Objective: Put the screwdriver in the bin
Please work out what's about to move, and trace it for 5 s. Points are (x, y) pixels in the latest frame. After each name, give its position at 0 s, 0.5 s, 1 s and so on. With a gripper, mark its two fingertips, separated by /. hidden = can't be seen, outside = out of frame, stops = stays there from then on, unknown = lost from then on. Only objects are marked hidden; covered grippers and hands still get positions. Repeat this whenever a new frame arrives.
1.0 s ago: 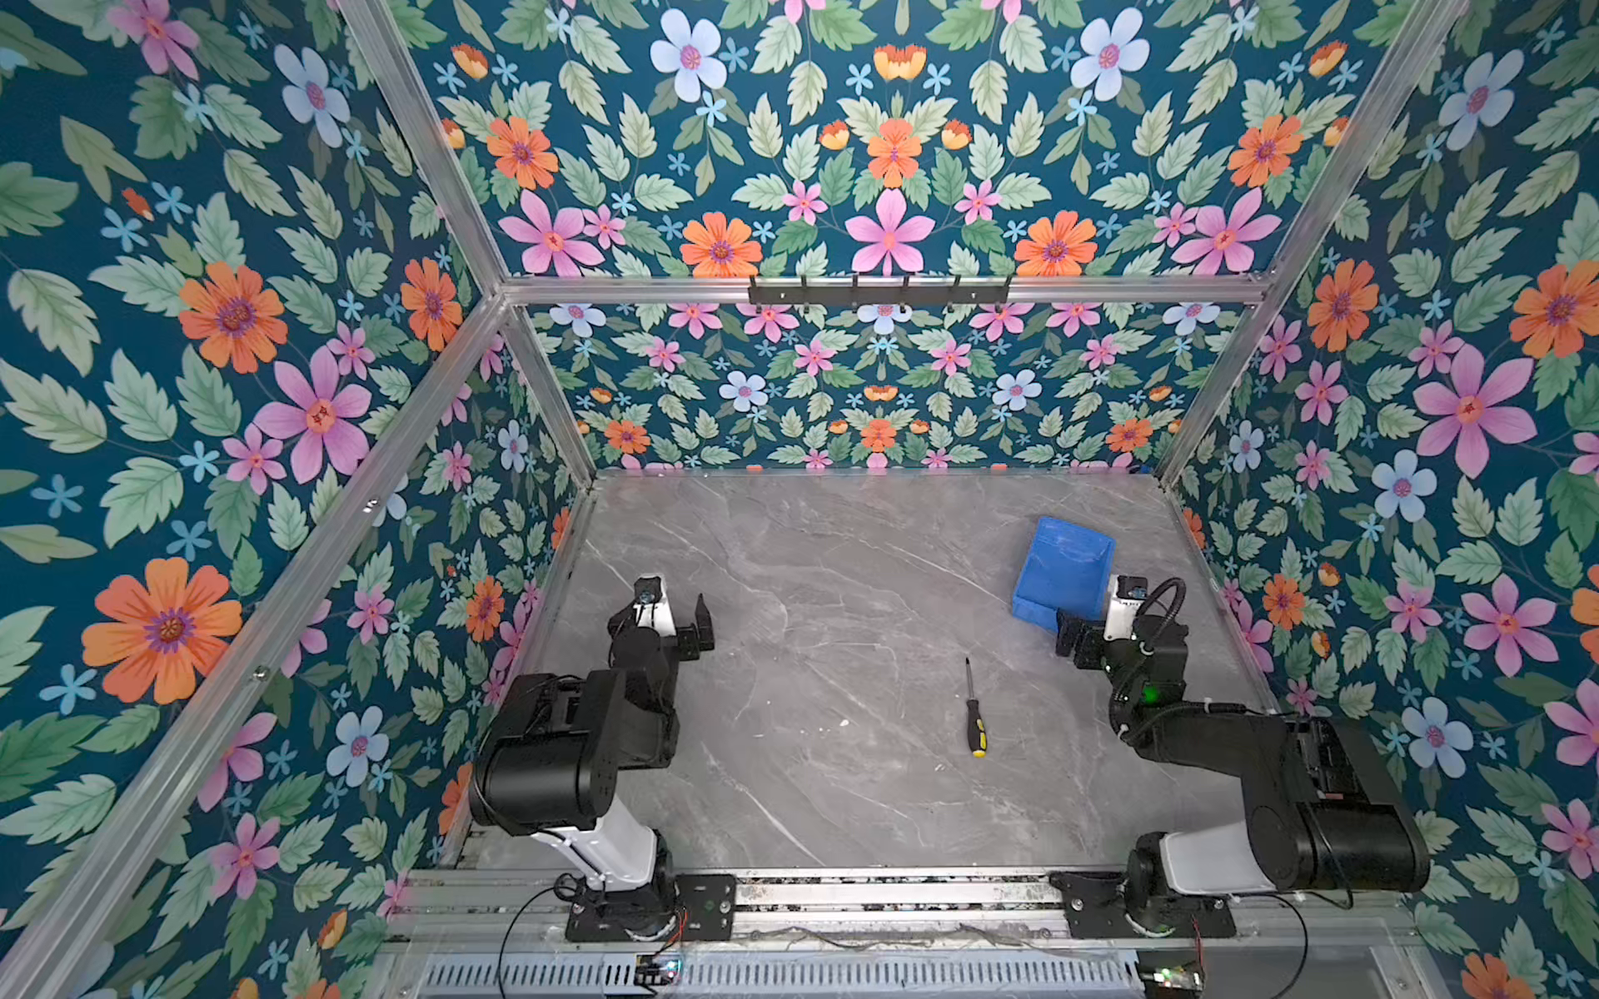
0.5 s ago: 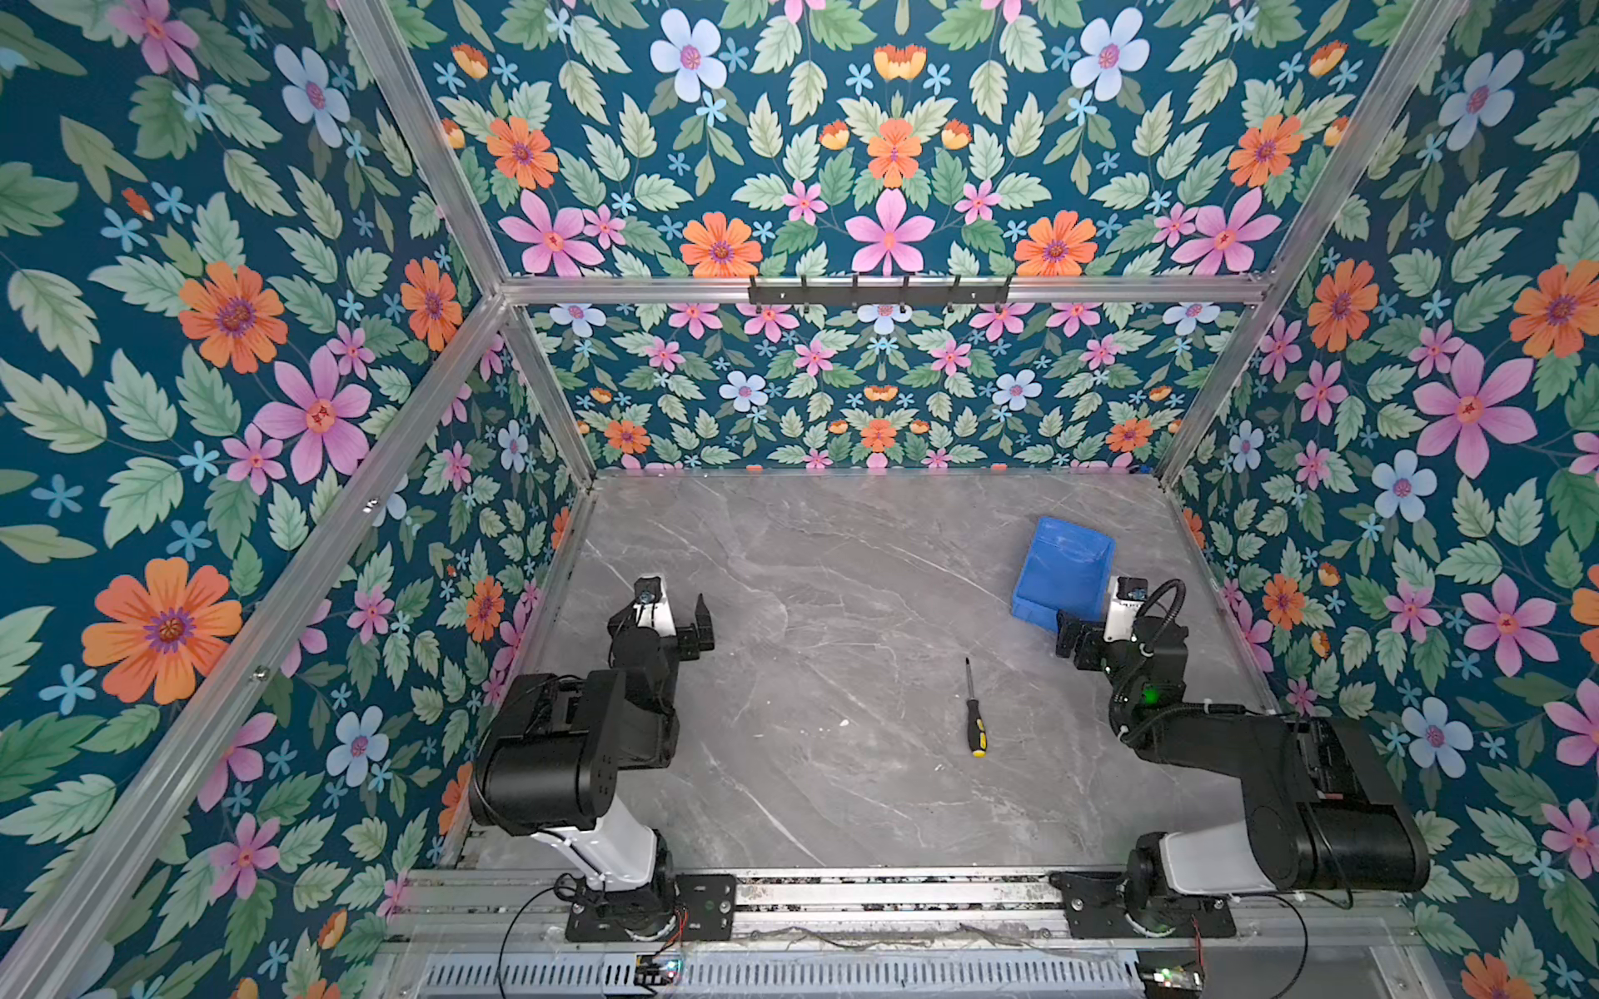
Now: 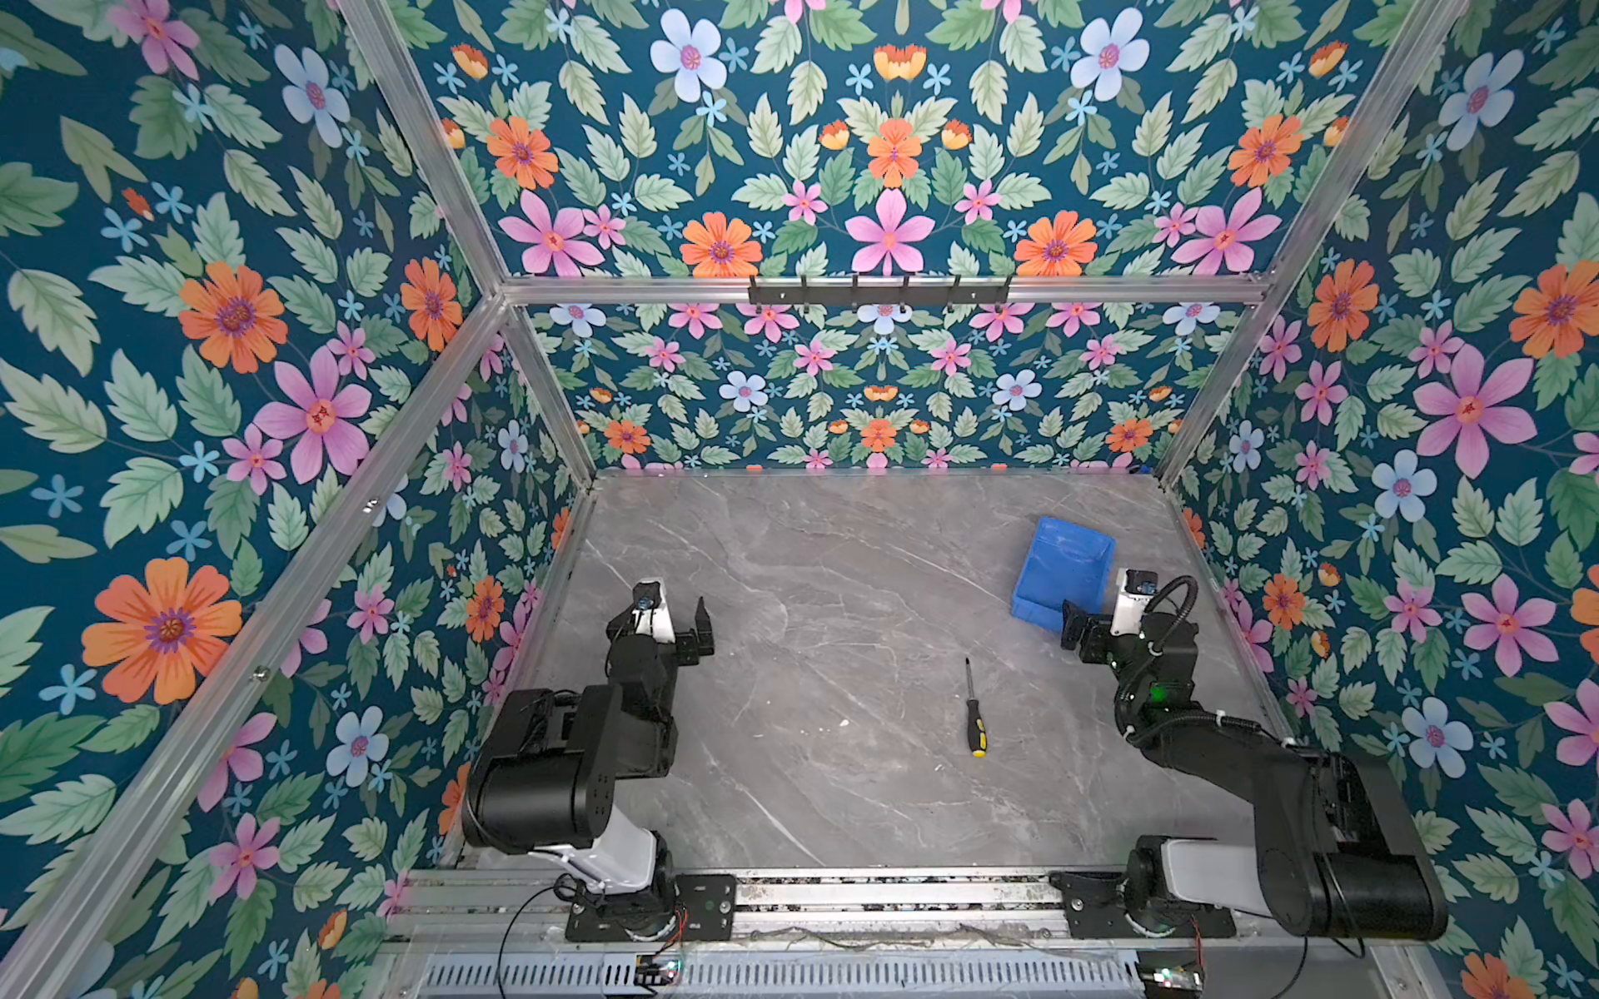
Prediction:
black and yellow screwdriver: (974, 712) (974, 712) (974, 712) (974, 712) (974, 712) (974, 712) (972, 712) (982, 700) (1025, 665) (1067, 615) (1070, 572)
left gripper: (622, 609)/(702, 597) (693, 576)/(755, 601) (764, 603)/(806, 659) (787, 638)/(819, 704) (787, 653)/(817, 721) (787, 657)/(817, 725) (789, 659)/(817, 729) (796, 653)/(825, 723) (815, 646)/(847, 714) (854, 632)/(888, 700) (894, 613)/(931, 677)
right gripper: (1064, 602)/(1119, 607) (1068, 610)/(1123, 615) (1030, 650)/(1083, 656) (975, 689)/(1026, 696) (947, 708)/(999, 714) (950, 719)/(995, 723) (960, 725)/(986, 728) (970, 715)/(992, 717) (1012, 680)/(1035, 682) (1056, 628)/(1077, 632) (1058, 581)/(1078, 586)

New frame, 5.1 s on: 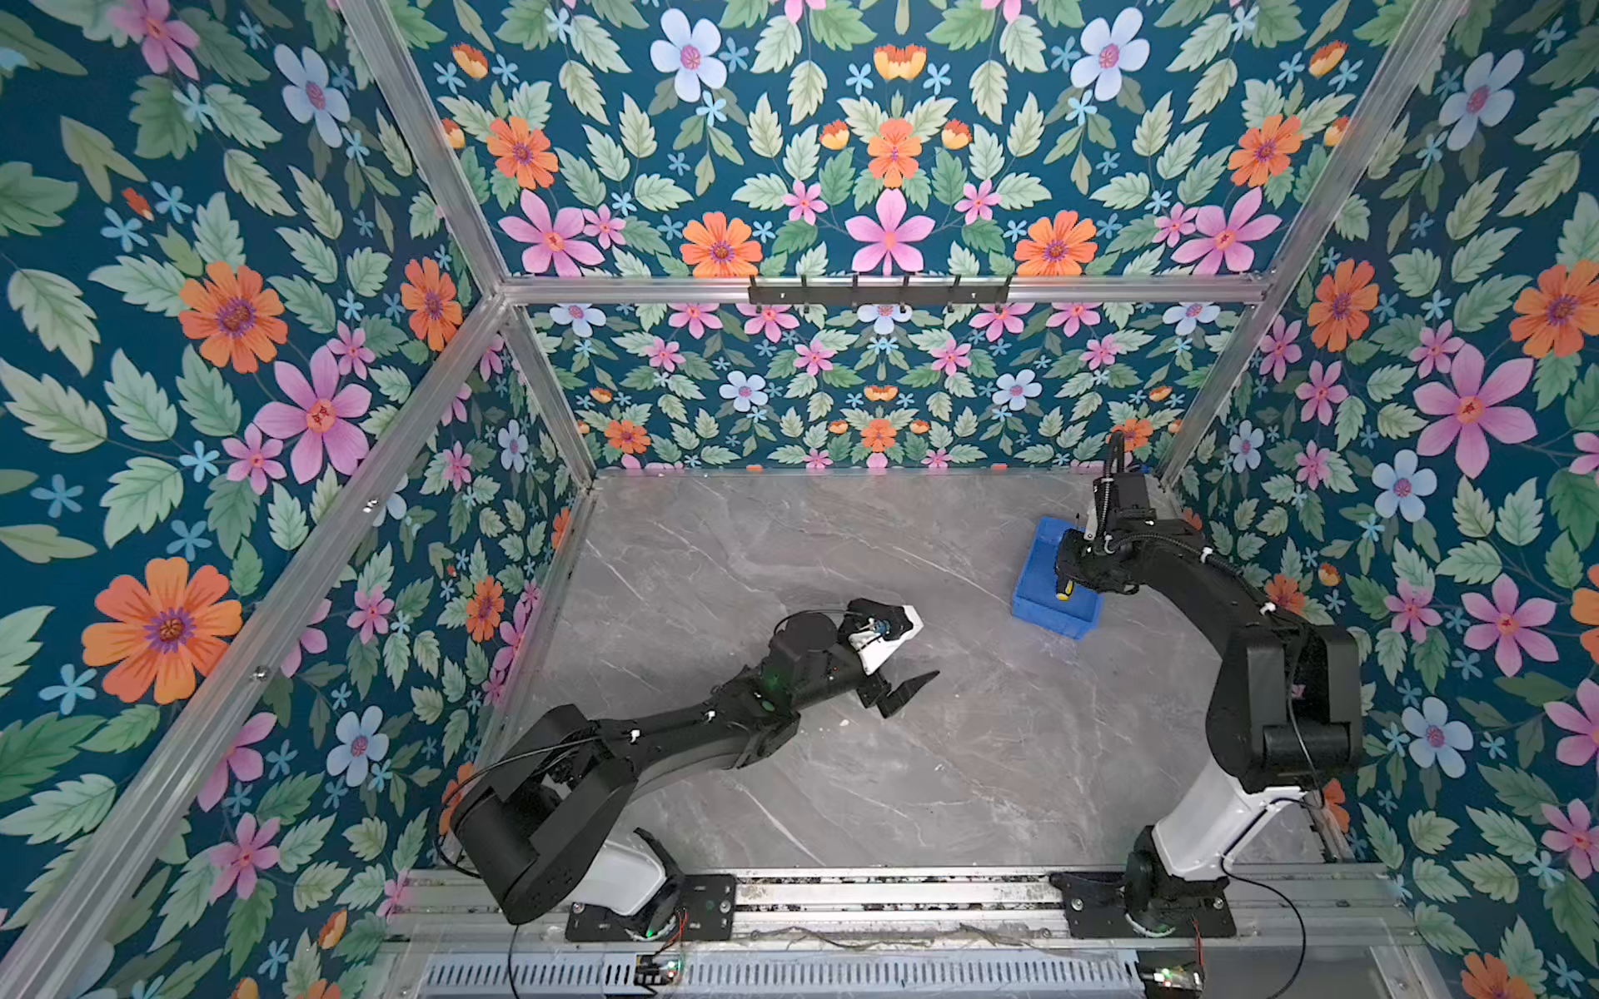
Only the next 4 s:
left gripper: (902, 609)/(939, 672) (908, 606)/(946, 670) (900, 605)/(940, 667) (845, 603)/(895, 654) (753, 594)/(815, 627) (664, 622)/(735, 632) (631, 620)/(703, 616) (620, 606)/(690, 596) (622, 604)/(692, 592)
right gripper: (1057, 572)/(1077, 577) (1049, 580)/(1071, 585) (1041, 582)/(1073, 591) (1043, 585)/(1090, 598) (1059, 599)/(1110, 608) (1068, 618)/(1122, 623) stops

